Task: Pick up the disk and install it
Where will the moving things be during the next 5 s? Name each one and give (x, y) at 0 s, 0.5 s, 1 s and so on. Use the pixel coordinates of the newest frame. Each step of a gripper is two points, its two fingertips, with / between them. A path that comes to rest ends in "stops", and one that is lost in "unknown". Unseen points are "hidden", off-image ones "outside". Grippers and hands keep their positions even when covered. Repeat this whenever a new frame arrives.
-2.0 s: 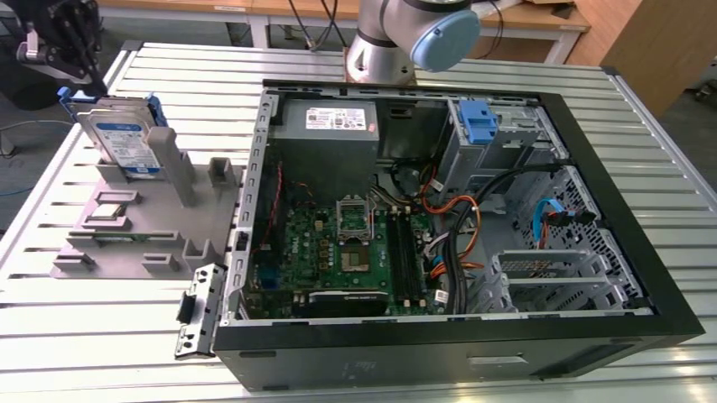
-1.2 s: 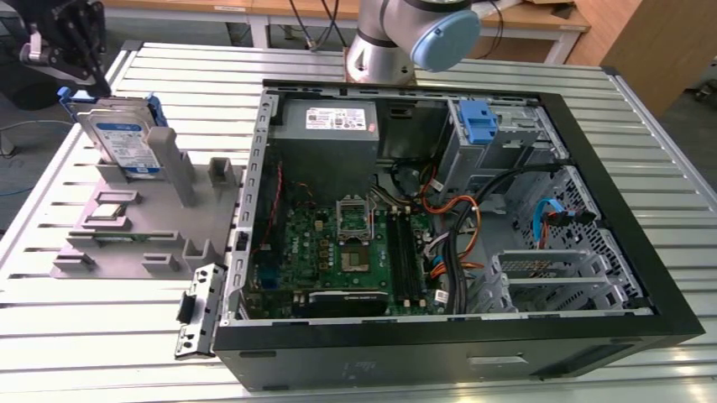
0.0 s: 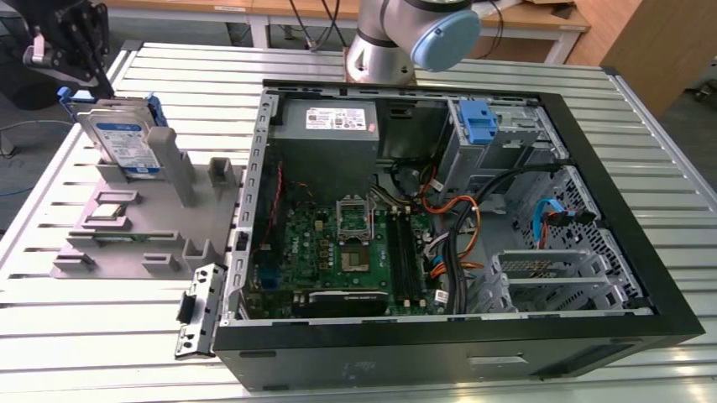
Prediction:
gripper: (105, 101)/(105, 101) (105, 101)/(105, 101) (106, 101)/(105, 101) (106, 101)/(105, 101) (109, 96)/(102, 106) (111, 91)/(99, 110) (113, 85)/(95, 113) (115, 88)/(97, 116) (118, 93)/(100, 121) (121, 99)/(104, 126) (123, 104)/(107, 131)

